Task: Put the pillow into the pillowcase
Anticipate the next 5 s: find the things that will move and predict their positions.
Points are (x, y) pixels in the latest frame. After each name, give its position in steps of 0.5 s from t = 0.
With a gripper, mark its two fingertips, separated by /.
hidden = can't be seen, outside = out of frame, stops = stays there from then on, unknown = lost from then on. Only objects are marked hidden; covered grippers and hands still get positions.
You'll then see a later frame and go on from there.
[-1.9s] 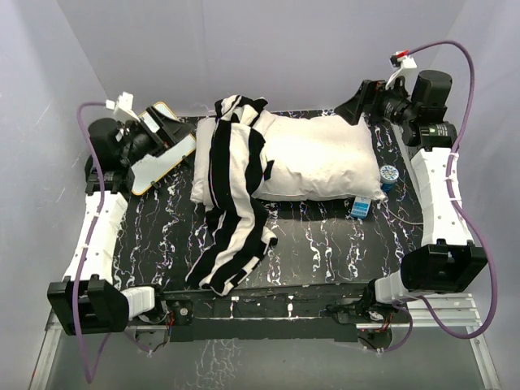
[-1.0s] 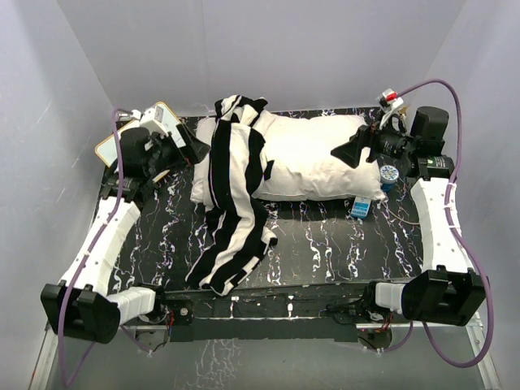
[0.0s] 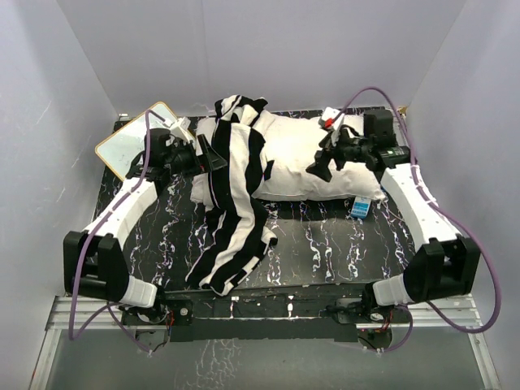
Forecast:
black and white striped pillowcase: (234, 199) (232, 196) (231, 195) (231, 194) (243, 157) (252, 175) (253, 184) (253, 184) (259, 178) (267, 174) (271, 173)
robot's left gripper: (208, 167)/(226, 162) (208, 155)/(210, 155) (203, 167)/(205, 167) (206, 168)/(208, 168) (210, 89)/(212, 89) (189, 175)/(210, 174) (194, 197)/(213, 193) (213, 208)/(215, 207) (196, 160)/(200, 160) (234, 210)/(253, 216) (241, 201)/(243, 201)
robot's right gripper: (306, 169)/(319, 144) (312, 156)/(314, 154) (270, 167)/(278, 146) (261, 161)/(262, 160) (301, 87)/(303, 84) (295, 206)/(297, 183) (297, 175)/(307, 151) (268, 146)/(270, 143) (265, 111)/(265, 108) (289, 105)/(290, 103) (299, 108)/(301, 106)

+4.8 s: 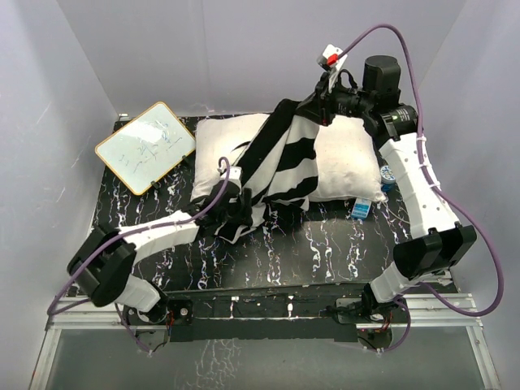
black and white striped pillowcase: (272, 171) (268, 175) (264, 178) (261, 180) (262, 179) (262, 177) (263, 177) (265, 170) (262, 146) (249, 161) (241, 174)
robot's left gripper: (234, 207)/(251, 209) (216, 179)/(218, 179) (184, 157)/(190, 158) (166, 157)/(192, 152) (205, 226)/(224, 222) (219, 229)/(244, 233) (227, 226)/(230, 226) (217, 202)/(220, 203) (185, 148)/(188, 148) (149, 163)/(184, 166) (238, 171)/(264, 187)
robot's right gripper: (295, 109)/(296, 107) (304, 99)/(305, 97) (307, 102)/(309, 99) (299, 129)/(320, 114) (304, 216)/(305, 187) (299, 249)/(300, 223) (295, 227)/(296, 223) (292, 198)/(293, 196) (313, 99)/(314, 96) (303, 118)/(304, 115) (287, 127)/(288, 125)

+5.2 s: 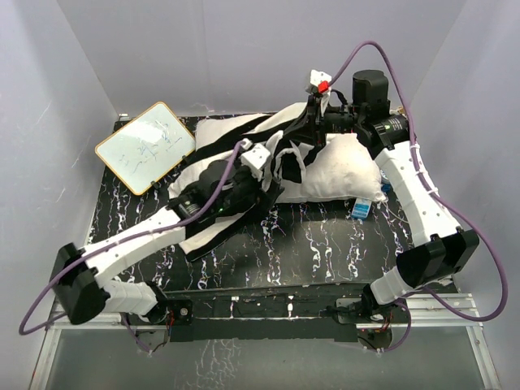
black and white striped pillowcase: (240, 174) (231, 179) (224, 183) (217, 187) (214, 189) (213, 189) (217, 178) (227, 184) (237, 190) (239, 191) (227, 184)
robot's left gripper: (259, 165)/(284, 187) (255, 150)/(258, 151) (184, 150)/(191, 151) (152, 180)/(179, 177) (208, 164)/(230, 176) (215, 159)/(217, 160) (196, 146)/(198, 147) (216, 169)/(232, 187) (217, 173)/(237, 183) (239, 176)/(252, 178) (208, 158)/(210, 159)
robot's right gripper: (282, 135)/(283, 132) (284, 146)/(289, 122) (295, 169)/(304, 142) (266, 166)/(273, 139) (262, 132)/(263, 129) (264, 136)/(276, 106) (254, 108)/(255, 105) (255, 99)/(256, 95) (261, 119)/(262, 116) (261, 119)/(262, 116) (264, 115)/(265, 112)

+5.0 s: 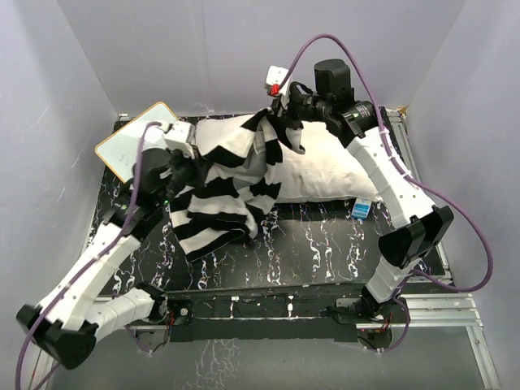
white pillow: (288, 158) (288, 158) (288, 158) (288, 158) (288, 158) (315, 153) (345, 153) (367, 153) (368, 153) (371, 156) (348, 180)
black and white striped pillowcase: (230, 185) (195, 171) (191, 188) (199, 193) (200, 193) (206, 196) (209, 201) (211, 205) stops
robot's left gripper: (212, 161)/(214, 161) (168, 153)/(170, 153) (181, 152)/(184, 153) (205, 187)/(207, 187) (210, 192)/(212, 192) (213, 191)/(215, 191) (209, 191)/(225, 193) (207, 159)/(230, 161) (221, 179)/(226, 179) (218, 152)/(220, 152) (216, 156)/(228, 155)
robot's right gripper: (264, 115)/(265, 112) (209, 100)/(210, 97) (216, 108)/(223, 94) (340, 121)/(363, 104) (349, 153)/(352, 152) (419, 116)/(422, 115) (393, 137)/(421, 121) (273, 154)/(278, 125) (284, 153)/(285, 150) (299, 144)/(300, 141) (288, 176)/(288, 172)

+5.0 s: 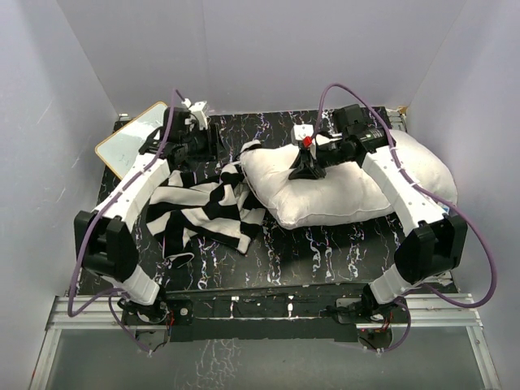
white pillow: (348, 180) (349, 181) (346, 182) (330, 182) (334, 184) (339, 186) (339, 186) (339, 174) (335, 169) (329, 176) (326, 180)
black and white striped pillowcase: (211, 205) (207, 201) (202, 198) (198, 203) (198, 204) (199, 205) (199, 205) (198, 205) (198, 208) (201, 215) (203, 219)
robot's left gripper: (216, 155)/(228, 155) (226, 180)/(227, 180) (221, 139)/(222, 139) (227, 156)/(229, 156) (200, 174)/(213, 173) (232, 238)/(246, 233) (238, 234)/(250, 228) (240, 232)/(242, 232) (243, 237)/(245, 237) (226, 227)/(245, 230) (198, 180)/(218, 175)
robot's right gripper: (288, 176)/(288, 172) (288, 180)/(288, 176) (281, 185)/(280, 181) (260, 168)/(260, 164) (265, 195)/(264, 189) (271, 207)/(267, 179) (287, 237)/(276, 207) (272, 200)/(272, 197) (259, 201)/(259, 197) (266, 232)/(264, 222) (255, 177)/(257, 146)

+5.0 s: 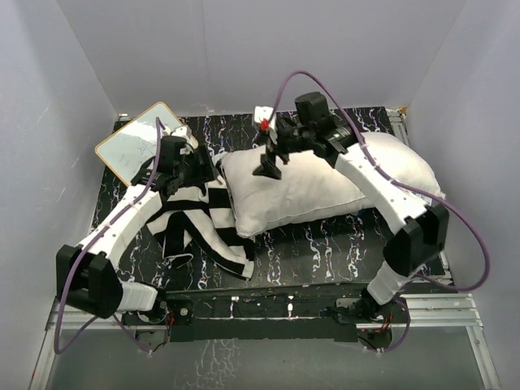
white pillow: (326, 180) (326, 180) (346, 184) (346, 185) (345, 186) (335, 190) (330, 197) (327, 199) (325, 196) (319, 189) (328, 174)
black and white striped pillowcase: (203, 219) (203, 219) (206, 217) (206, 216) (206, 215) (203, 213) (203, 220) (202, 221) (200, 217) (197, 210) (199, 197)
robot's left gripper: (198, 178)/(218, 173) (207, 180)/(227, 175) (204, 175)/(225, 173) (212, 181)/(227, 182) (215, 168)/(217, 168) (223, 156)/(225, 156) (216, 181)/(218, 181) (223, 202)/(225, 202) (229, 179)/(230, 179) (235, 168)/(237, 168) (228, 155)/(245, 153)
robot's right gripper: (252, 173)/(255, 142) (247, 169)/(253, 160) (267, 165)/(268, 163) (270, 163)/(271, 161) (269, 165)/(270, 163) (252, 185)/(253, 183) (251, 202)/(251, 199) (238, 211)/(238, 208) (250, 165)/(251, 163) (234, 191)/(234, 188) (247, 156)/(251, 152)

